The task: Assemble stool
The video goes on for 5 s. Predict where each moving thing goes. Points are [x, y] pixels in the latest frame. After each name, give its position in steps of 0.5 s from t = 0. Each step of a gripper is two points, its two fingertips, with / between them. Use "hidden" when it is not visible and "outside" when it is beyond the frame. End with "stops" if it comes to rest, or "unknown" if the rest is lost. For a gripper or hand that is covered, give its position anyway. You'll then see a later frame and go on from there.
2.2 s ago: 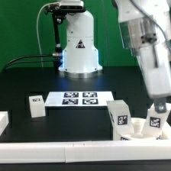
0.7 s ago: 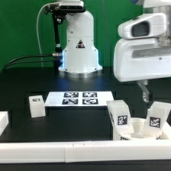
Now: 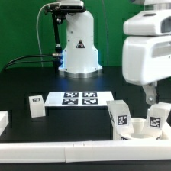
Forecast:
white stool leg: [156, 120] [156, 120] [156, 120] [153, 121] [148, 122] [137, 122] [128, 122] [124, 121] stops
white stool leg: [121, 118] [121, 118] [120, 117] [119, 114] [120, 112] [125, 110] [130, 109] [133, 109] stops
gripper: [156, 105]/outside [159, 119]/[161, 108] [158, 117]/[161, 111] [148, 116]/[160, 113] [143, 115]/[159, 114] [128, 115]/[145, 118] [121, 113]/[135, 118] [116, 112]/[125, 117] [101, 100]/[119, 108] [93, 95]/[112, 101] [75, 94]/[99, 99]

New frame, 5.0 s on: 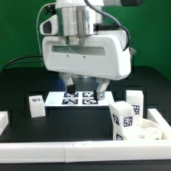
white stool leg: [37, 106] [37, 106] [37, 106] [37, 106] [37, 106] [37, 106] [37, 106] [37, 106] [42, 104] [45, 92] [52, 80]
gripper: [75, 94]/[99, 99] [70, 96]/[99, 98] [45, 100]/[74, 98] [40, 103]/[68, 99] [31, 102]/[57, 99] [28, 101]/[54, 98] [24, 101]/[50, 99] [29, 107]/[53, 105] [35, 106]/[48, 105] [42, 85]/[56, 84] [40, 83]/[55, 82]

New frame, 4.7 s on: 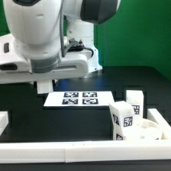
white stool leg: [45, 85] [57, 77] [70, 71] [108, 71] [136, 74] [156, 82] [162, 92] [159, 102] [156, 111] [158, 116] [158, 115]
gripper: [37, 86]/[51, 85] [53, 73]/[69, 72] [61, 67]/[78, 66] [112, 64]/[129, 63] [114, 66]/[132, 65] [157, 80]/outside [151, 92]/[169, 91] [148, 103]/[165, 102] [147, 105]/[165, 105] [150, 110]/[167, 110] [148, 110]/[169, 110]

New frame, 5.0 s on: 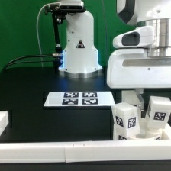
white stool leg: [126, 121] [126, 121] [125, 121] [126, 121] [126, 121] [125, 121] [123, 120] [121, 119] stops
white stool leg: [131, 109] [131, 109] [133, 109] [133, 109] [133, 109] [133, 109] [136, 109] [138, 109] stops
white stool leg: [158, 115] [160, 115] [160, 115] [157, 115] [154, 115] [152, 115] [151, 115] [150, 115] [149, 115] [150, 115] [151, 115]
gripper: [148, 110]/[169, 110] [142, 109]/outside [141, 113]/outside [147, 112]/[167, 113] [146, 111]/[162, 114] [147, 110]/[155, 115] [154, 110]/[153, 115] [154, 107]/[153, 116] [155, 95]/[169, 102] [148, 93]/outside [138, 86]/outside

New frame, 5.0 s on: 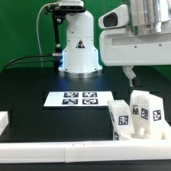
white stool leg: [151, 115] [150, 115] [151, 115] [152, 115] [153, 116] [154, 116] [157, 117] [157, 118] stops
gripper: [138, 86]/outside [139, 93]/outside [140, 99]/[169, 95] [143, 111]/[169, 108] [146, 110]/[163, 110] [148, 109]/[164, 112] [149, 108]/[162, 113] [154, 108]/[156, 114] [154, 98]/[168, 108] [150, 97]/outside [149, 97]/outside

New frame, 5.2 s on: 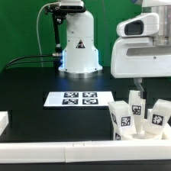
white stool leg: [158, 119] [158, 119] [158, 119] [158, 119] [158, 119] [157, 119] [156, 120] [153, 120] [153, 120] [152, 120] [150, 119]
gripper: [148, 98]/outside [154, 99]/outside [153, 102]/outside [158, 113]/[166, 104] [158, 116]/[166, 111] [152, 115]/[166, 113] [147, 114]/[165, 115] [145, 112]/[161, 116] [145, 112]/[157, 117] [149, 111]/[151, 117] [145, 102]/[159, 114]

